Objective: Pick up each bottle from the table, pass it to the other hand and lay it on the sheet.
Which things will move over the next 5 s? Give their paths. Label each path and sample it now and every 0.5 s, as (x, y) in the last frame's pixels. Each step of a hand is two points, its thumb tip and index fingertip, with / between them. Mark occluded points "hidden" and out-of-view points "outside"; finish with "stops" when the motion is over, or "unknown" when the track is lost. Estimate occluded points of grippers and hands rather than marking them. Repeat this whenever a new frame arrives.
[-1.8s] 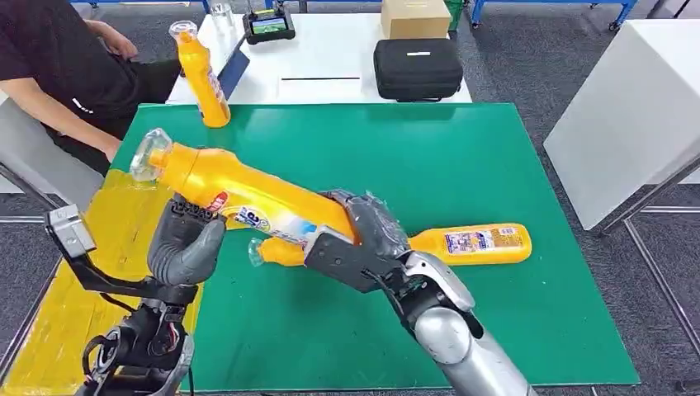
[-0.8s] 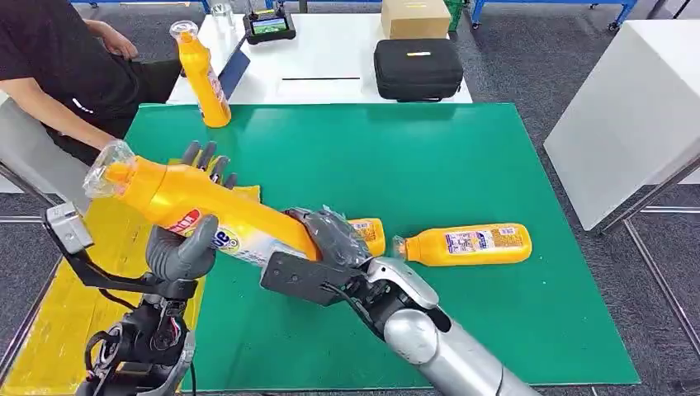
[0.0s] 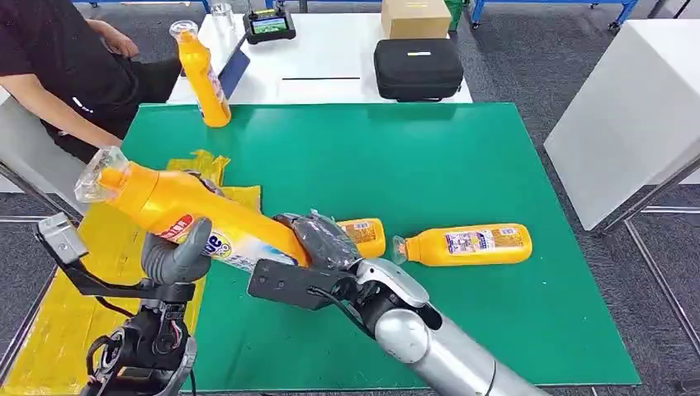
orange detergent bottle: (199, 219) (172, 222) (135, 222) (128, 207) (177, 197) (214, 210) (247, 205) (242, 203) (203, 165) (152, 100) (154, 84)
left robot hand: (206, 220)/(188, 171) (193, 227)/(154, 177) (175, 226)/(105, 182) (177, 211)/(118, 173) (218, 210)/(211, 160) (245, 225)/(234, 170) (254, 231)/(246, 178) (240, 210)/(228, 160) (173, 193)/(179, 149) (86, 188)/(125, 147) (94, 183)/(133, 141)
right robot hand: (269, 270)/(273, 218) (298, 256)/(310, 199) (348, 229)/(361, 172) (408, 200)/(409, 137) (425, 199)/(415, 126) (428, 208)/(417, 134) (437, 224)/(431, 150) (459, 233)/(463, 161) (494, 251)/(516, 180) (541, 271)/(573, 203) (549, 272)/(567, 213)
human hand (person's right) on the left: (125, 147)/(120, 163) (125, 144)/(120, 161) (126, 140)/(121, 158) (127, 138)/(122, 155) (126, 140)/(122, 156) (122, 132)/(122, 146) (101, 84)/(128, 91) (158, 136)/(171, 154) (174, 150)/(185, 177) (149, 117)/(169, 145) (152, 106)/(171, 130)
human hand (person's left) on the right: (115, 50)/(137, 55) (118, 53)/(141, 58) (127, 64)/(151, 65) (140, 79)/(163, 73) (144, 80)/(165, 75) (144, 80)/(164, 76) (144, 81)/(163, 77) (146, 83)/(164, 78) (148, 81)/(166, 78) (149, 77)/(166, 77) outside

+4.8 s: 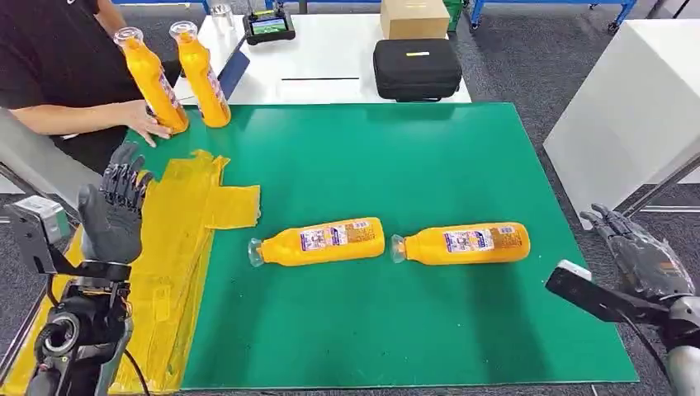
orange detergent bottle: (466, 245) (466, 245) (466, 245) (466, 245) (465, 246) (463, 251) (460, 255) (459, 264) (440, 315) (494, 267) (501, 197)
left robot hand: (87, 187)/(127, 144) (104, 177)/(143, 136) (121, 167)/(159, 127) (126, 152)/(164, 116) (124, 137)/(163, 106) (129, 141)/(165, 109) (133, 144)/(168, 111) (139, 150)/(173, 117) (118, 167)/(158, 130) (100, 182)/(144, 139) (100, 191)/(142, 140)
right robot hand: (561, 273)/(582, 213) (531, 269)/(545, 213) (500, 264)/(508, 212) (493, 265)/(491, 211) (499, 270)/(486, 212) (489, 276)/(474, 220) (479, 282)/(461, 228) (477, 288)/(455, 238) (463, 341)/(428, 288) (488, 316)/(433, 250) (477, 260)/(428, 189)
human hand (person's right) on the left: (152, 106)/(171, 130) outside outside outside (132, 89)/(141, 105) (130, 113)/(133, 129) (129, 136)/(125, 152) (129, 145)/(122, 162) (125, 145)/(118, 165) stops

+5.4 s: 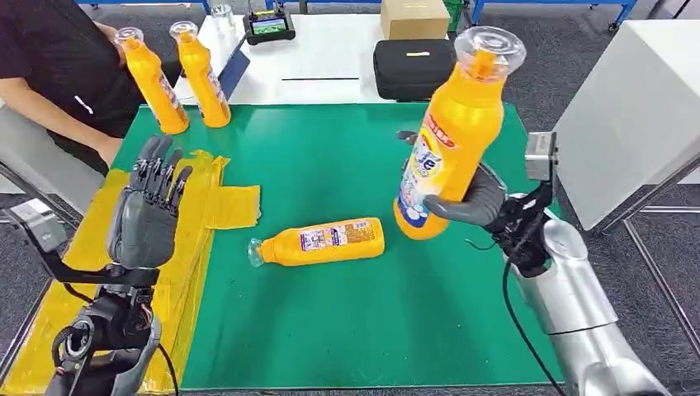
orange detergent bottle: (452, 140) (382, 140) (297, 176) (283, 181) (268, 186) (259, 189) (254, 190) (249, 191) (249, 195) (249, 200) (252, 201)
left robot hand: (127, 197)/(154, 138) (197, 199)/(168, 130) (209, 187)/(170, 118) (218, 188)/(177, 123) (228, 189)/(185, 127) (239, 192)/(196, 129) (250, 195)/(208, 129) (261, 199)/(221, 129) (266, 201)/(232, 131) (265, 201)/(245, 145) (269, 197)/(247, 147)
right robot hand: (425, 201)/(398, 135) (359, 200)/(338, 136) (292, 235)/(303, 175) (281, 239)/(292, 180) (269, 243)/(280, 184) (262, 245)/(273, 185) (258, 246)/(270, 185) (254, 246)/(266, 184) (254, 248)/(266, 186) (253, 255)/(264, 190) (256, 256)/(266, 193)
human hand (person's right) on the left: (125, 142)/(116, 165) (125, 142)/(116, 165) (125, 142)/(116, 165) (125, 142)/(116, 165) (125, 142)/(116, 165) (125, 142)/(116, 165) (125, 142)/(116, 165) (125, 141)/(116, 164) (125, 141)/(116, 164) (139, 86)/(144, 105) outside

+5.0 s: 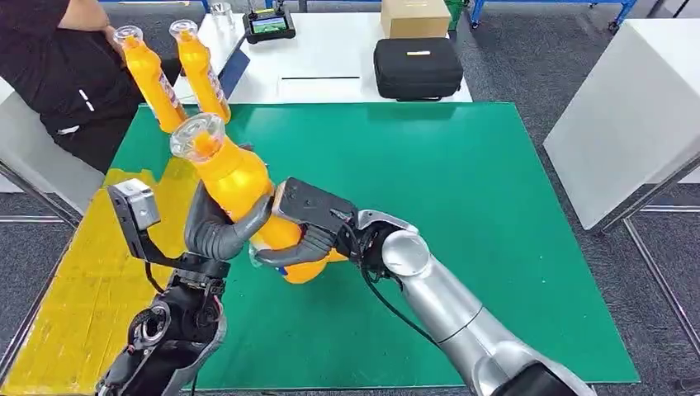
orange detergent bottle: (252, 201) (253, 200) (203, 194) (115, 200) (111, 202) (107, 208) (155, 205) (218, 221) (233, 223) (237, 219) (200, 141)
left robot hand: (269, 197)/(247, 147) (271, 195)/(250, 143) (227, 192)/(193, 138) (155, 208)/(104, 153) (152, 230)/(130, 164) (156, 223)/(152, 167) (211, 233)/(206, 173) (235, 246)/(236, 185) (241, 243)/(234, 184) (214, 197)/(200, 153) (135, 170)/(155, 126)
right robot hand: (256, 256)/(266, 193) (263, 238)/(263, 185) (337, 199)/(308, 145) (463, 176)/(414, 99) (472, 176)/(418, 97) (448, 182)/(392, 110) (422, 175)/(380, 129) (428, 191)/(389, 148) (426, 195)/(390, 151) (430, 197)/(402, 155) (445, 189)/(425, 149)
human hand (person's right) on the left: outside outside outside outside outside outside (127, 118)/(122, 142) (122, 140)/(115, 164) (149, 146)/(149, 166) (185, 189)/(189, 218) (176, 146)/(200, 180)

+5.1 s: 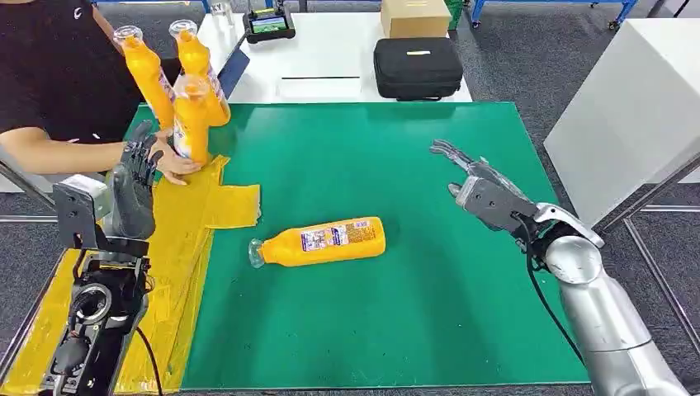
orange detergent bottle: (154, 85) (154, 85) (154, 85) (154, 85) (154, 85) (154, 85) (154, 85) (131, 109) (132, 185) (195, 232) (169, 165)
orange detergent bottle: (191, 121) (183, 105) stops
orange detergent bottle: (320, 243) (320, 243) (320, 243) (320, 243) (320, 243) (320, 243) (320, 243) (320, 243) (321, 243) (342, 242) (371, 242)
left robot hand: (118, 167)/(147, 123) (105, 165)/(135, 117) (90, 167)/(124, 119) (98, 163)/(142, 118) (91, 177)/(142, 128) (56, 184)/(113, 129) (34, 202)/(94, 142) (35, 199)/(99, 139) (51, 187)/(115, 129) (88, 173)/(148, 121) (104, 166)/(162, 118)
right robot hand: (448, 187)/(430, 148) (428, 197)/(423, 141) (417, 213)/(416, 139) (382, 228)/(369, 163) (341, 251)/(323, 189) (299, 268)/(276, 206) (303, 279)/(279, 219) (316, 273)/(292, 213) (336, 262)/(312, 200) (357, 256)/(336, 195) (372, 254)/(357, 195)
human hand (person's right) on the left: (172, 132)/(200, 166) (178, 131)/(206, 152) (109, 130)/(101, 147) (120, 138)/(112, 155) (122, 141)/(115, 159) (119, 138)/(114, 157) (112, 113)/(111, 127) (67, 64)/(73, 79) (74, 152)/(70, 181) (132, 196)/(136, 221) (117, 119)/(122, 135)
human hand (person's left) on the right: outside outside outside (105, 35)/(122, 32) (109, 43)/(125, 51) (112, 46)/(127, 56) (113, 46)/(128, 56) (122, 56)/(139, 59) (131, 68)/(148, 63) stops

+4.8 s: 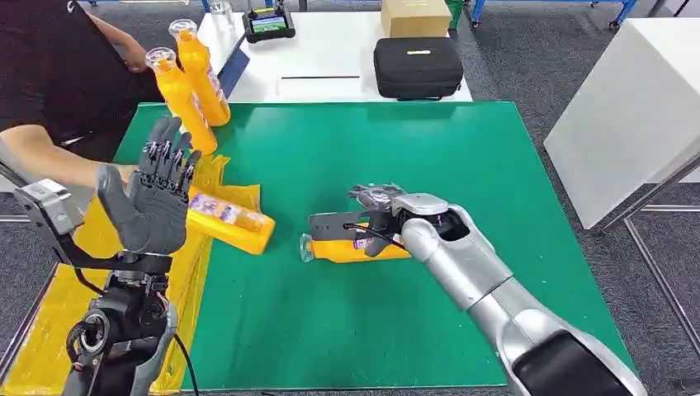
orange detergent bottle: (211, 214) (105, 92) (161, 79) (162, 77) (164, 77) (167, 79) (169, 81) (167, 79) stops
orange detergent bottle: (371, 242) (371, 242) (371, 242) (371, 242) (372, 243) (376, 245) (380, 236) (386, 186) (392, 136) (332, 124) (250, 154)
left robot hand: (106, 167)/(164, 118) (101, 164)/(160, 118) (95, 167)/(148, 124) (95, 163)/(145, 122) (98, 162)/(147, 123) (106, 165)/(157, 127) (123, 170)/(170, 130) (177, 183)/(195, 131) (231, 196)/(220, 131) (258, 191)/(224, 117) (258, 184)/(217, 112)
right robot hand: (368, 254)/(349, 194) (380, 254)/(369, 196) (400, 259)/(380, 202) (406, 262)/(384, 208) (410, 265)/(390, 214) (414, 270)/(400, 222) (414, 268)/(407, 222) (400, 241)/(402, 193) (385, 213)/(398, 165) (332, 212)/(349, 165) (275, 241)/(286, 188)
human hand (person's right) on the left: (153, 173)/(156, 197) (63, 38)/(70, 43) (140, 46)/(148, 27) (130, 103)/(129, 107) (126, 139)/(119, 156) (128, 141)/(121, 158) (130, 142)/(122, 159) (128, 141)/(120, 158) stops
human hand (person's left) on the right: (130, 69)/(149, 63) (133, 67)/(150, 62) outside outside (121, 56)/(140, 60) stops

